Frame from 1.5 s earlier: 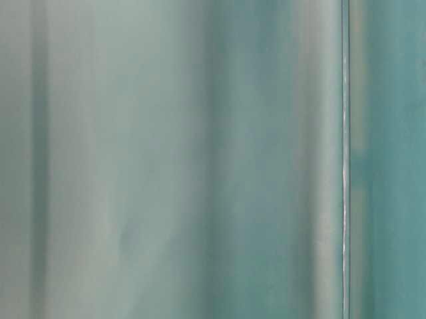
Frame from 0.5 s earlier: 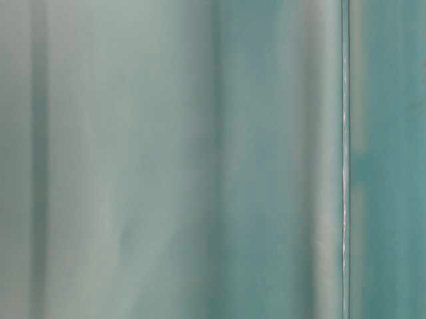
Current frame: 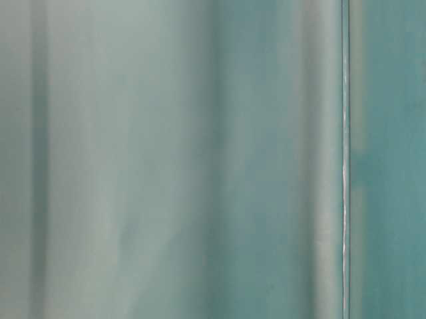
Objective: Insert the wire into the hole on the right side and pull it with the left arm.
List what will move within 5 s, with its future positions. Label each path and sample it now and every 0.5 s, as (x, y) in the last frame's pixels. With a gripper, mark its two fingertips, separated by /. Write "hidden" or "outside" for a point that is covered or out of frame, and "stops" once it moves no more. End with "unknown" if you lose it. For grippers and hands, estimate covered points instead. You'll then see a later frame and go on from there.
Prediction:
left gripper: outside outside (369, 284)/(401, 304) (373, 282)/(405, 303) (375, 283)/(407, 303) (385, 283)/(418, 303) (391, 282)/(423, 301) (391, 282)/(423, 301) (390, 282)/(422, 301) (388, 282)/(420, 300) (384, 283)/(416, 301)
right gripper: outside outside (397, 28)/(425, 10) (413, 45)/(425, 25) outside outside outside outside outside outside outside

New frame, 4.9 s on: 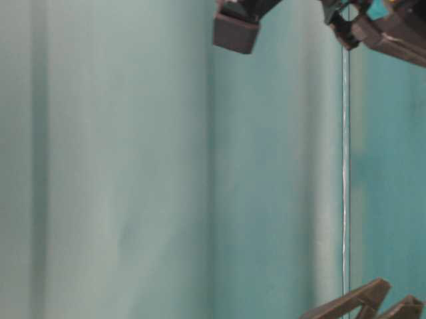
left gripper: (386, 282)/(418, 300) (377, 286)/(406, 305) (369, 290)/(394, 309) (372, 288)/(394, 309) (394, 278)/(414, 301) (407, 271)/(425, 296) outside outside outside outside outside

